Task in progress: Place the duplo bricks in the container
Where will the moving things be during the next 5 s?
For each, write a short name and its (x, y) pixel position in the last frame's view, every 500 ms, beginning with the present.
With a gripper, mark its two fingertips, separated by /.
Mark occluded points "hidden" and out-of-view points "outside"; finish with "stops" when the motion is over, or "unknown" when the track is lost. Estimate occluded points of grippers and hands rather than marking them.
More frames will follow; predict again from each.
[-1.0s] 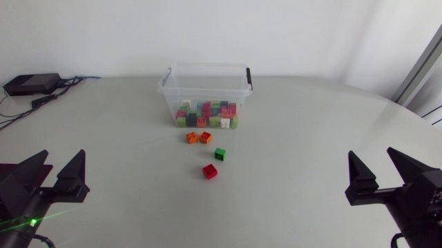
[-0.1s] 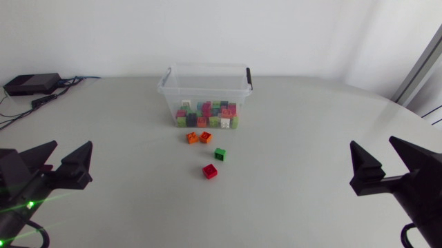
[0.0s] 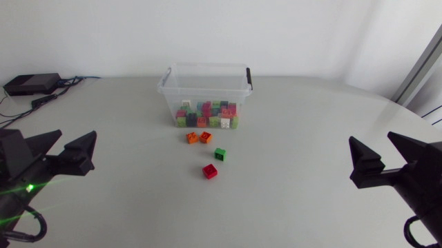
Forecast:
orange duplo brick: (192, 138) (192, 138) (192, 138) (192, 138) (192, 138) (192, 138) (194, 140) (188, 133) (181, 110) (181, 85) (185, 75)
robot's left gripper: (64, 135)/(101, 137) (115, 117)/(142, 121) (151, 116)/(171, 125) (171, 133)/(181, 147) (180, 133)/(188, 146) (187, 135)/(193, 145) (195, 141)/(198, 149) (188, 147)/(191, 153) (179, 107)/(182, 113) (180, 82)/(185, 87) (183, 76)/(189, 81)
robot's right gripper: (344, 141)/(384, 137) (331, 130)/(366, 125) (316, 138)/(348, 132) (300, 150)/(327, 135) (280, 167)/(300, 147) (265, 170)/(283, 148) (255, 163)/(272, 141) (241, 166)/(256, 146) (227, 168)/(239, 149) (219, 162)/(230, 145) (218, 159)/(225, 147)

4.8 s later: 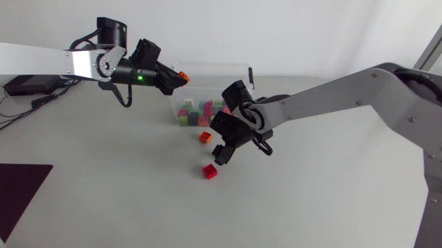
orange duplo brick: (183, 77) (187, 72) (192, 67) (198, 83) (202, 108) stops
green duplo brick: hidden hidden (222, 148) (227, 135) (232, 102) (232, 71) (229, 58) (228, 57) (228, 57) (230, 73) (233, 92)
robot's left gripper: (183, 79)/(188, 84) (186, 73)/(192, 78) (191, 65)/(197, 70) (191, 67)/(203, 75) (182, 80)/(197, 92) (183, 111)/(194, 130) (192, 144)/(200, 167) (196, 150)/(203, 174) (197, 151)/(204, 175) stops
robot's right gripper: (216, 158)/(225, 143) (220, 160)/(224, 154) (222, 156)/(225, 151) (227, 147)/(231, 141) (232, 108)/(236, 104) (230, 79)/(236, 75) (228, 67)/(233, 64) (226, 64)/(232, 61) (226, 67)/(232, 64) (228, 67)/(234, 65) (225, 61)/(231, 58)

